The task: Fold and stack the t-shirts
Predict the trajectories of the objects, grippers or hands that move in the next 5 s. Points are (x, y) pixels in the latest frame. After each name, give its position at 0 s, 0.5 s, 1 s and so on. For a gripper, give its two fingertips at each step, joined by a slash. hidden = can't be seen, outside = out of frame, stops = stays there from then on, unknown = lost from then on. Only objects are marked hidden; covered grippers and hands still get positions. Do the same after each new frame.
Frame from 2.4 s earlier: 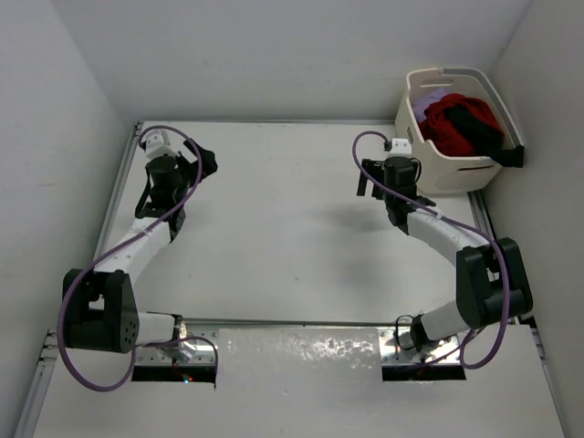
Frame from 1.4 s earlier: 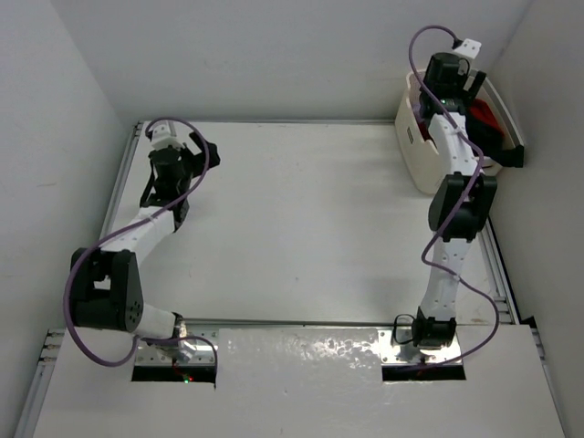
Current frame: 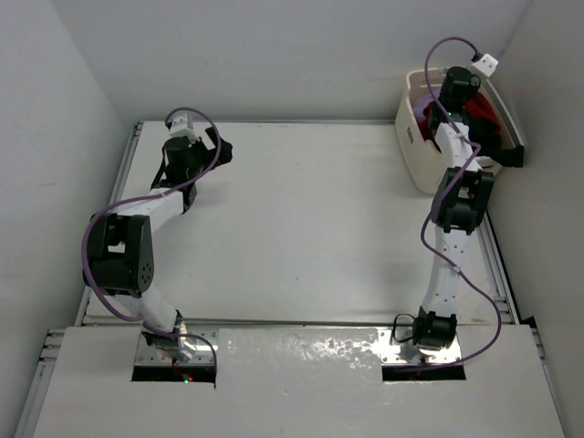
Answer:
red t-shirt: (459, 123) (448, 114) (423, 121) (394, 154) (399, 154) (399, 154) (401, 145) (408, 120) (376, 110) (327, 111) (309, 161)
robot's left gripper: (205, 153)/(231, 145) (200, 148)/(226, 139) (195, 150)/(222, 141) (182, 151)/(211, 140) (185, 156)/(214, 146) (189, 160)/(217, 150) (187, 160)/(215, 150) (186, 161)/(215, 151) (185, 159)/(214, 148) (172, 159)/(199, 142) (219, 195)/(246, 185)
robot's right gripper: (463, 86)/(463, 87) (457, 69)/(457, 70) outside outside (371, 137)/(403, 137) (396, 148)/(423, 155) (415, 138)/(415, 138) (406, 90)/(407, 90) outside (341, 75)/(346, 73) (339, 194)/(368, 184)

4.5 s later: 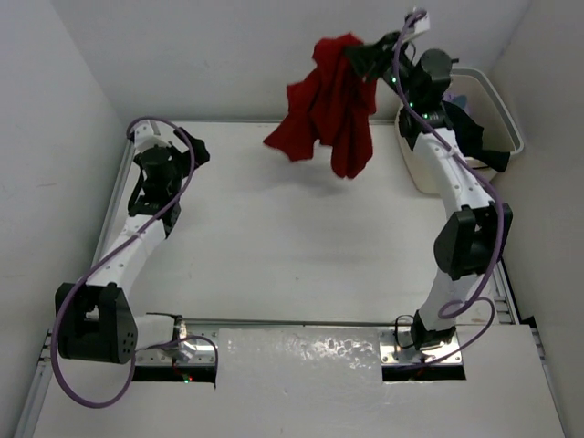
red t-shirt: (328, 108) (311, 158) (299, 189) (299, 187) (300, 186) (302, 168) (298, 154) (300, 176) (286, 181) (276, 173) (276, 172)
robot's left gripper: (173, 157)/(201, 141) (206, 187)/(233, 174) (251, 223)/(273, 219) (272, 214)/(273, 214) (267, 200)/(268, 200) (229, 136)/(231, 136) (188, 59)/(190, 59) (167, 29)/(169, 30) (222, 126)/(248, 120) (217, 148)/(244, 139) (177, 230)/(198, 208)
robot's right gripper: (348, 47)/(349, 46) (345, 188)/(373, 181) (314, 213)/(339, 198) (307, 206)/(322, 199) (317, 191)/(318, 190) (371, 134)/(373, 134) (417, 60)/(418, 59) (428, 21)/(430, 21) (325, 144)/(347, 137) (328, 176)/(356, 169) (349, 220)/(379, 213)

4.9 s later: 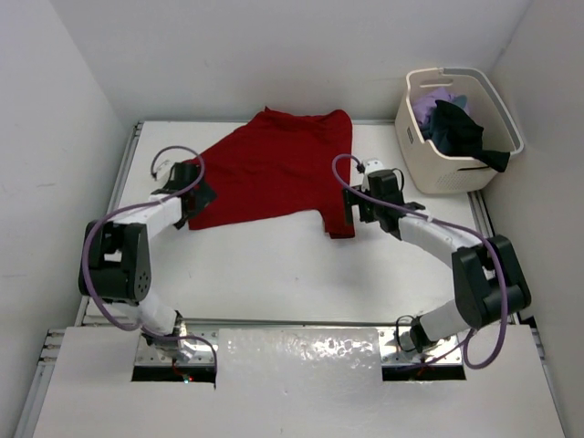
red t-shirt: (276, 172) (276, 172) (277, 170) (276, 159) (277, 145) (282, 185) (291, 226) (299, 244) (299, 238) (298, 226) (296, 213)
robot's left gripper: (184, 220)/(207, 199) (187, 220)/(194, 212) (198, 209)/(199, 208) (195, 170)/(195, 169) (132, 93)/(133, 92) (35, 98)/(37, 98) (145, 95)/(146, 94) (186, 171)/(209, 153) (211, 168)/(235, 154) (219, 165)/(242, 152) (204, 153)/(225, 136)
robot's right gripper: (346, 213)/(376, 207) (350, 244)/(378, 236) (352, 223)/(354, 223) (368, 193)/(368, 193) (416, 119)/(417, 119) (493, 75)/(495, 74) (387, 38)/(388, 37) (338, 158)/(363, 141) (343, 182)/(373, 176) (347, 188)/(375, 187) (334, 156)/(359, 154)

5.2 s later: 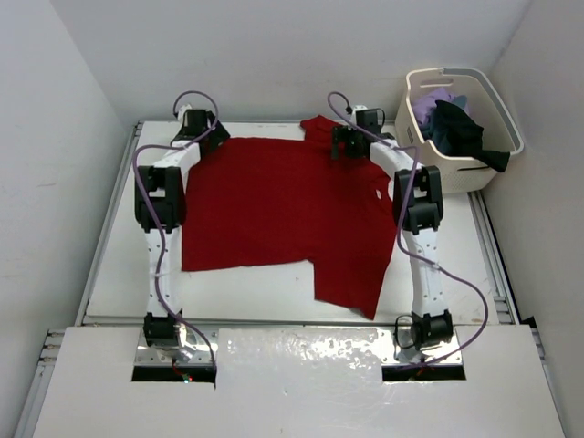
red t-shirt: (296, 209) (296, 209) (296, 209) (296, 209) (296, 209) (296, 209) (295, 207) (293, 201) (291, 191) (289, 184) (289, 179)
robot's left gripper: (202, 153)/(223, 137) (175, 197)/(197, 173) (171, 284)/(188, 257) (178, 277)/(186, 265) (190, 260)/(191, 259) (189, 258)/(189, 257) (189, 258)/(190, 257) (194, 243)/(195, 242) (195, 208)/(196, 207) (190, 197)/(191, 196) (188, 186)/(189, 185)
robot's right gripper: (333, 155)/(358, 152) (337, 181)/(367, 173) (347, 192)/(377, 189) (347, 194)/(378, 190) (341, 230)/(371, 220) (351, 307)/(375, 287) (364, 304)/(366, 303) (357, 262)/(357, 262) (364, 216)/(365, 216) (368, 193)/(369, 193) (370, 178)/(371, 177)

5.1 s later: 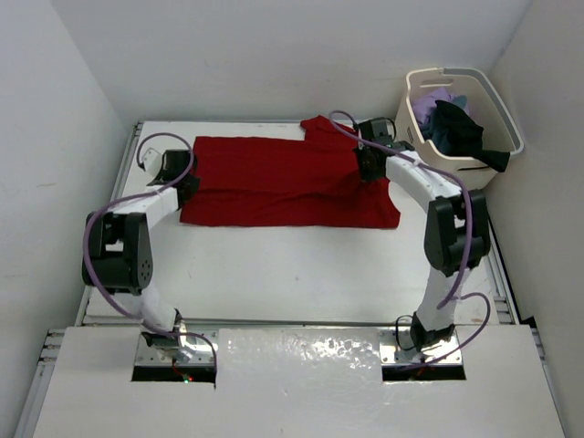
red t-shirt: (289, 179) (289, 179) (289, 179) (289, 179) (289, 179) (289, 179) (289, 178) (289, 178) (286, 198) (286, 218) (287, 221)
robot's left gripper: (189, 186)/(190, 185) (181, 196)/(198, 173) (180, 195)/(198, 171) (188, 207)/(209, 185) (188, 206)/(209, 184) (188, 205)/(208, 183) (188, 205)/(209, 183) (205, 203)/(227, 183) (201, 222)/(222, 202) (192, 249)/(214, 226) (174, 178)/(196, 155)
robot's right gripper: (369, 177)/(370, 177) (355, 171)/(375, 167) (348, 189)/(377, 186) (326, 188)/(352, 186) (324, 191)/(350, 191) (312, 179)/(337, 180) (305, 143)/(331, 145) (349, 201)/(378, 203) (354, 223)/(383, 228) (358, 254)/(389, 254) (332, 172)/(364, 166)

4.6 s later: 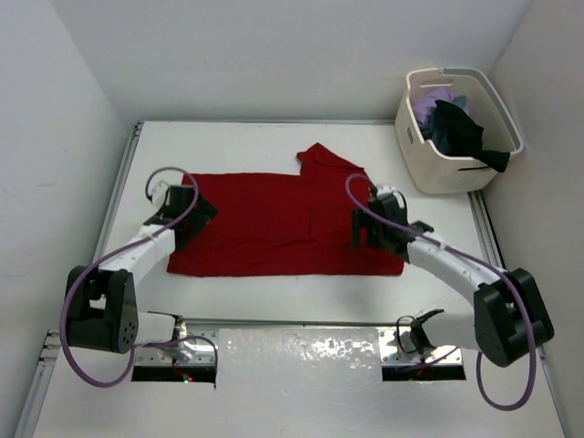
red t-shirt: (287, 221) (287, 221) (287, 221) (287, 221) (287, 221) (287, 221) (287, 221) (287, 221) (287, 221) (287, 225) (287, 235)
robot's left gripper: (190, 235)/(211, 212) (172, 177)/(194, 154) (174, 183)/(194, 164) (180, 180)/(194, 168) (187, 176)/(188, 175) (186, 176)/(187, 175) (186, 176)/(187, 175) (186, 176)/(187, 175) (187, 177)/(188, 176) (183, 178)/(184, 177) (174, 202)/(175, 201)
robot's right gripper: (356, 238)/(388, 236) (326, 165)/(356, 158) (307, 156)/(329, 148) (305, 156)/(321, 150) (302, 150)/(321, 143) (307, 144)/(322, 139) (312, 158)/(323, 155) (320, 155)/(323, 155) (323, 158)/(324, 158) (354, 170)/(354, 170) (385, 201)/(386, 201)

